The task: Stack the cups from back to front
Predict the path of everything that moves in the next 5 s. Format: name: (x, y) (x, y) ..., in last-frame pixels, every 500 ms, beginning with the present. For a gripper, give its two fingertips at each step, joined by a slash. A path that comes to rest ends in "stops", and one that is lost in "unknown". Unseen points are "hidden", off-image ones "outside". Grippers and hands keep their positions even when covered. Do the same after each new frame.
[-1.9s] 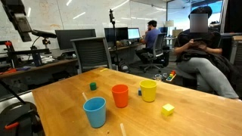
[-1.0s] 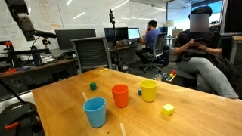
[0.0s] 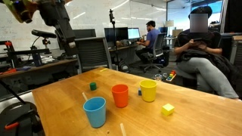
blue cup: (95, 112) (95, 112) (95, 112) (95, 112) (95, 112) (95, 112) (95, 112) (98, 113) (100, 109) (100, 80) (111, 55)
gripper: (76, 54)/(71, 56) (84, 67)/(78, 66) (88, 78)/(83, 74) (93, 90)/(87, 85) (98, 100)/(91, 94) (100, 101)/(94, 96) (99, 101)/(95, 99) (98, 102)/(98, 102) (98, 100)/(98, 100) (98, 74)/(98, 73) (109, 43)/(109, 43)

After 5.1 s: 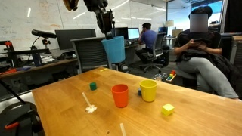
blue cup: (114, 49) (116, 64) (117, 73) (118, 80) (119, 88) (120, 91) stops
gripper: (112, 43)/(111, 43) (114, 57)/(114, 57) (115, 66)/(114, 66) (115, 75)/(115, 74) (118, 79)/(117, 78) (119, 79)/(115, 76) (118, 79)/(112, 77) (118, 82)/(112, 80) (119, 88)/(113, 85) (118, 92)/(116, 90) (117, 92)/(117, 92)

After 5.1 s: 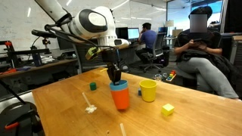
blue cup: (120, 92) (122, 66) (131, 48) (143, 49) (148, 57) (148, 64) (147, 70) (147, 76) (148, 83) stops
orange cup: (121, 97) (123, 71) (132, 54) (144, 54) (148, 61) (149, 68) (148, 75) (147, 81) (148, 87) stops
gripper: (117, 90)/(117, 90) (120, 65)/(120, 65) (128, 46)/(128, 46) (141, 47)/(141, 47) (146, 55)/(145, 55) (146, 62)/(145, 62) (145, 69)/(144, 68) (144, 74)/(144, 74) (147, 78)/(145, 76) (150, 74)/(145, 71) (146, 55)/(139, 53)

